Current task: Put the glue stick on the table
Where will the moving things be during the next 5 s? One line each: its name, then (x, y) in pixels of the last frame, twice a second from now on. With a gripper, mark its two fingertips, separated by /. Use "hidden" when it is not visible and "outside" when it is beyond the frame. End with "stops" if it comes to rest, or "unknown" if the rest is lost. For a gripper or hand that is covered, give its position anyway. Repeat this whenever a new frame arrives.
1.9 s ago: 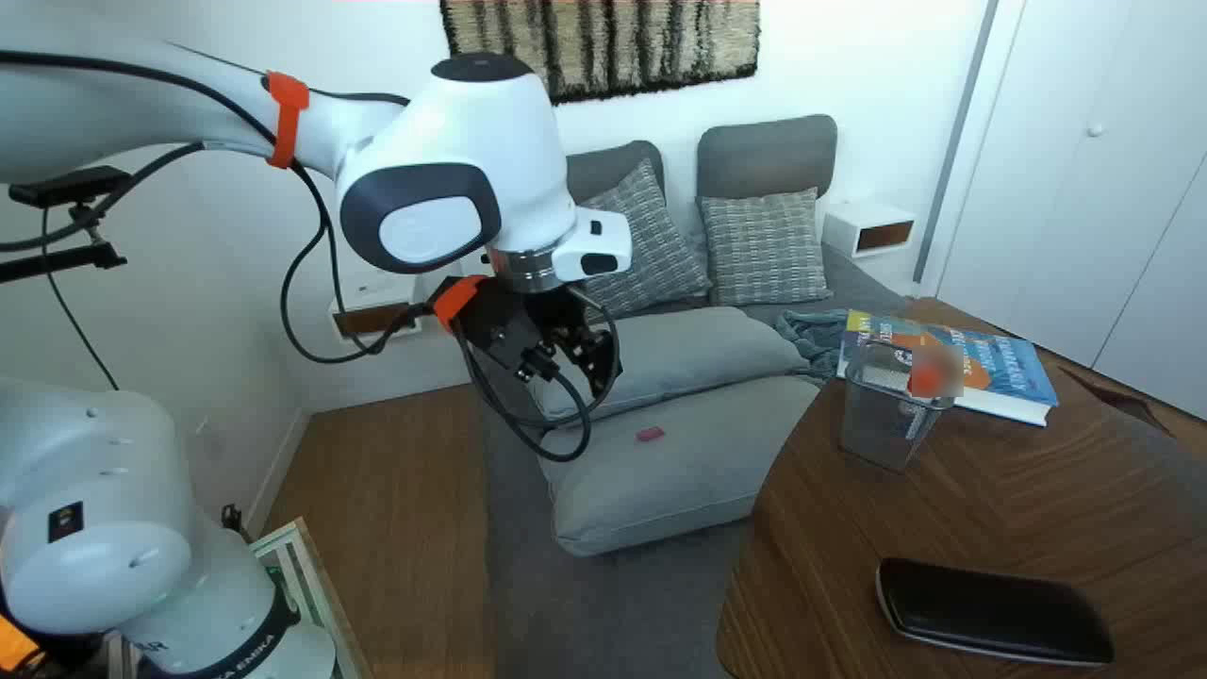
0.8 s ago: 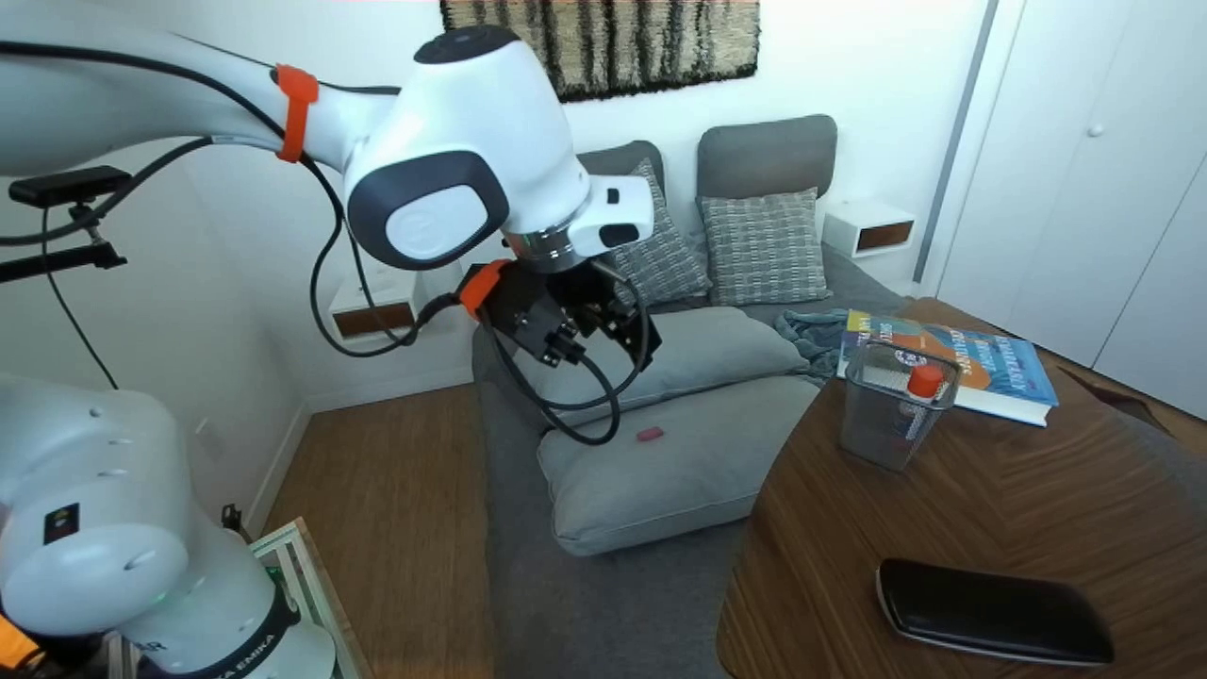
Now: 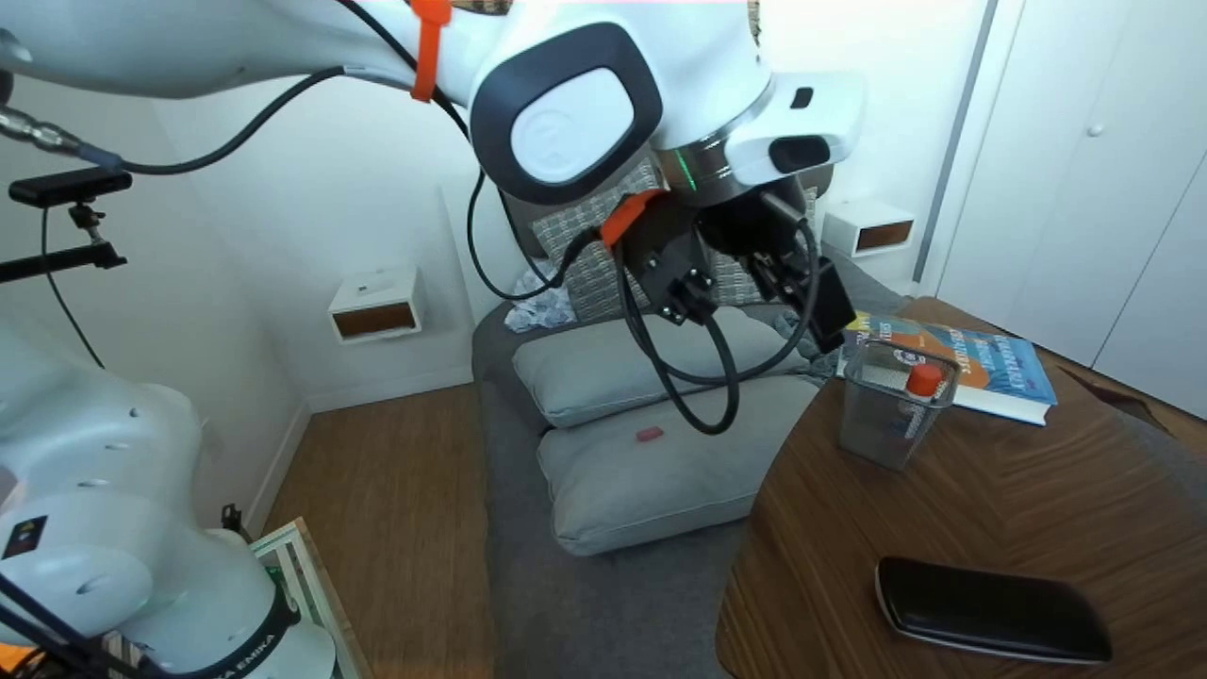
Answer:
gripper: (830, 348)/(776, 301) (827, 350)/(779, 302) (863, 335)/(826, 289) (912, 346)/(865, 297) (927, 366)/(880, 316) (961, 387)/(920, 347) (941, 377)/(919, 353) (942, 388)/(922, 358) (937, 395)/(924, 364) (935, 396)/(927, 368) (933, 399)/(927, 381)

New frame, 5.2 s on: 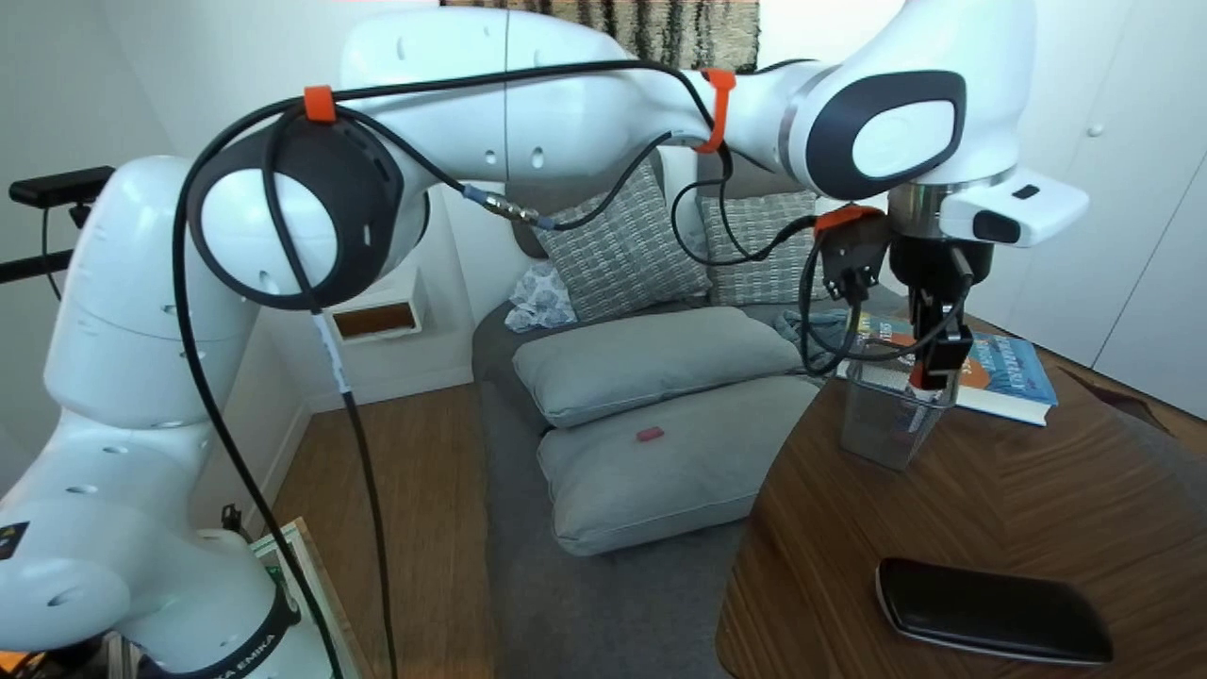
glue stick with orange cap: (918, 402) (925, 328) (888, 292) (857, 348) (825, 404) (817, 431) (820, 453) (817, 475) (810, 492) (813, 499) (815, 504)
gripper: (935, 391)/(929, 374) (950, 309)/(938, 294) (913, 273)/(900, 259) (862, 328)/(849, 311) (840, 401)/(829, 379) (838, 416)/(828, 394) (844, 438)/(834, 415) (836, 468)/(828, 444) (831, 483)/(825, 458) (833, 489)/(826, 463) (836, 501)/(823, 446)

